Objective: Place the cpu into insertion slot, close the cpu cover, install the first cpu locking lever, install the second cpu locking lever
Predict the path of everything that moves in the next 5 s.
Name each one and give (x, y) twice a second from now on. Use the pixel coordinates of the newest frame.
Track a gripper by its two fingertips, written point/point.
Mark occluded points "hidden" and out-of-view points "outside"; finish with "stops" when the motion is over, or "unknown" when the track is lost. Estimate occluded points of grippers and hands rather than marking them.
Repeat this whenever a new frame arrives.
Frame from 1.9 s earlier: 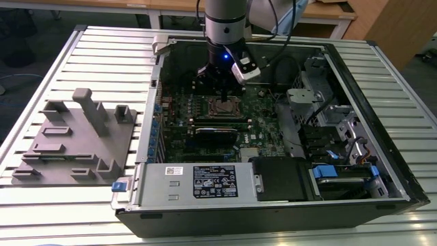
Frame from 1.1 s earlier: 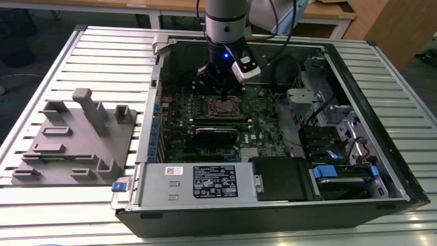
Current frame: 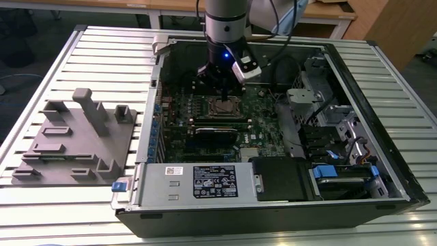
gripper: (224, 100)/(224, 100) (224, 102)/(224, 102) (225, 104)/(224, 104) (225, 104)/(224, 104) (225, 105)/(224, 105) (225, 106)/(225, 106) (225, 107)/(225, 107) (225, 108)/(225, 108) (224, 109)/(224, 109) (222, 109)/(222, 109) (219, 110)/(218, 110)

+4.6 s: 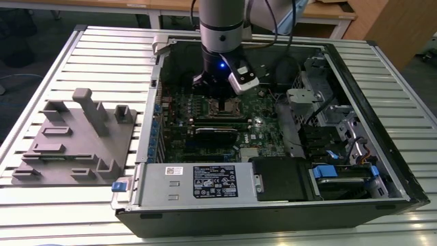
gripper: (221, 109)/(221, 109) (218, 110)/(218, 110) (217, 112)/(217, 112) (217, 113)/(217, 113) (215, 115)/(215, 114) (215, 115)/(214, 115) (214, 115)/(213, 115) (211, 115)/(211, 115) stops

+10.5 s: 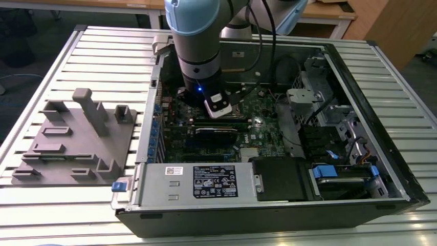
gripper: (207, 115)/(207, 115) (206, 115)/(206, 115) (206, 113)/(206, 113) (207, 111)/(206, 111) (208, 111)/(208, 111) (213, 111)/(213, 111) (218, 111)/(218, 111) (220, 111)/(220, 111) (221, 109)/(221, 109) stops

